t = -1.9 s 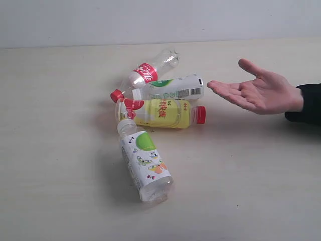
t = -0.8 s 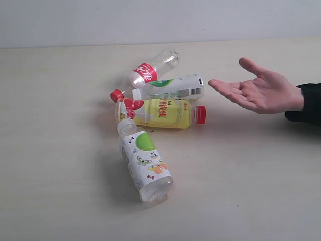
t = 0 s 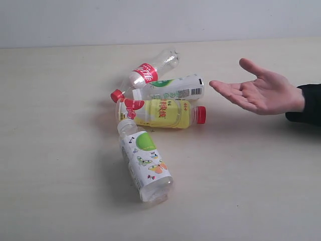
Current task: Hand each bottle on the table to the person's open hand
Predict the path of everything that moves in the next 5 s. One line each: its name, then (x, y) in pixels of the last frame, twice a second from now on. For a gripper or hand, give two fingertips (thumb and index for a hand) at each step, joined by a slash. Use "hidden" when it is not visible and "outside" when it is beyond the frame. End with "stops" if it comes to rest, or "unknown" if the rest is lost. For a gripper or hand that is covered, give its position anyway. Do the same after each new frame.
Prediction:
clear bottle with butterfly label: (145, 161) (145, 161) (145, 161) (145, 161) (145, 161) (145, 161) (145, 161) (144, 159) (141, 149) (137, 140) (231, 60)
black robot gripper: outside outside (223, 41)/(242, 43) (197, 78)/(216, 76) (172, 115)/(190, 109) (132, 149)/(174, 130) (117, 182)/(162, 155) (122, 188)/(163, 158) (123, 178)/(162, 150) (124, 169)/(161, 142) (210, 87)/(252, 64)

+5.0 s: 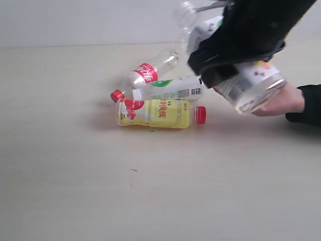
clear bottle with butterfly label: (231, 60) (298, 62) (283, 83) (267, 93) (265, 95) (265, 94) (265, 94) hidden hidden hidden hidden
black robot gripper: (210, 87)/(252, 64) (278, 83)/(318, 62) (259, 101)/(298, 85) (246, 108)/(283, 94) (240, 111)/(284, 95) (239, 99)/(289, 84) (252, 53)/(299, 43) outside outside outside outside
person's hand: (240, 62)/(211, 84) (240, 64)/(211, 85) (239, 69)/(213, 88) (246, 68)/(216, 79) (251, 68)/(221, 76) (255, 67)/(224, 74) (256, 68)/(224, 73) outside outside outside outside

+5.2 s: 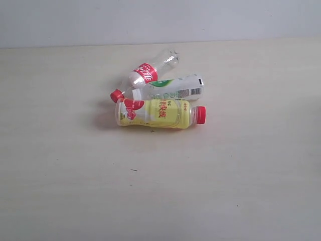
black robot gripper: outside outside outside outside outside outside (250, 68)/(262, 63) (182, 121)/(172, 105) (169, 138)/(164, 107) (171, 141)/(167, 108) (172, 142)/(169, 110)

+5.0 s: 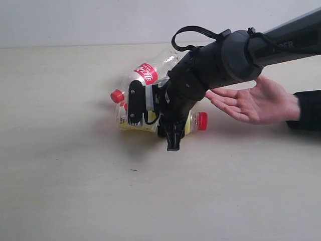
yellow bottle with red cap: (160, 118) (162, 123) (182, 65) (203, 25) (222, 53) (241, 82) (257, 104) (258, 100) (259, 96) hidden hidden
white bottle with green label: (170, 90) (172, 94) (175, 103) (177, 110) (175, 106) (174, 102) (173, 100) (174, 102) (175, 104) stops
black robot gripper: (172, 142)/(169, 110) (169, 143)/(172, 113) (184, 85)/(199, 60) (200, 44)/(224, 23) (215, 70)/(243, 50) (230, 96)/(263, 77) (245, 111)/(281, 94) (253, 84)/(295, 68) (262, 56)/(309, 42) outside outside
person's hand: (243, 66)/(207, 87) (243, 66)/(207, 86) (243, 65)/(207, 87) (243, 65)/(208, 87) (245, 66)/(209, 87) (246, 67)/(210, 87) (248, 67)/(212, 86) (252, 61)/(219, 79) (256, 56)/(225, 72) outside outside

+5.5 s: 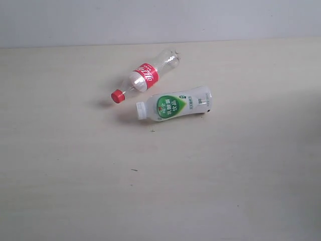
black robot gripper: outside outside outside outside outside outside (282, 59)/(300, 53) (205, 90)/(196, 79) (190, 112)/(178, 93) (183, 121)/(175, 97) (179, 125)/(175, 99)
person's hand: outside outside outside outside outside (247, 51)/(224, 66) (238, 62)/(205, 83) (237, 64)/(205, 84) (236, 66)/(206, 86) (237, 66)/(208, 84) (237, 66)/(210, 84)

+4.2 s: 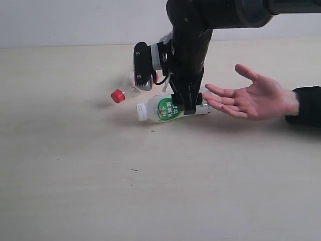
white bottle with green label: (176, 105) (176, 105) (178, 108) (191, 106) (221, 95) (250, 84) (260, 87) (257, 99) (260, 89) (265, 74) hidden
black robot gripper: (189, 113)/(178, 94) (181, 124)/(174, 98) (178, 127)/(176, 100) (185, 123)/(191, 97) (207, 108)/(225, 85) (229, 93)/(260, 73) (237, 94)/(272, 75) (235, 106)/(268, 87) (250, 67)/(283, 55) (271, 16)/(302, 11) outside
person's hand: (237, 66)/(206, 85) (237, 66)/(209, 84) (237, 67)/(210, 84) (238, 67)/(211, 84) (242, 68)/(211, 84) (245, 68)/(210, 83) (249, 69)/(213, 84) (255, 70)/(217, 84) (255, 57)/(224, 69) (254, 41)/(231, 49) outside

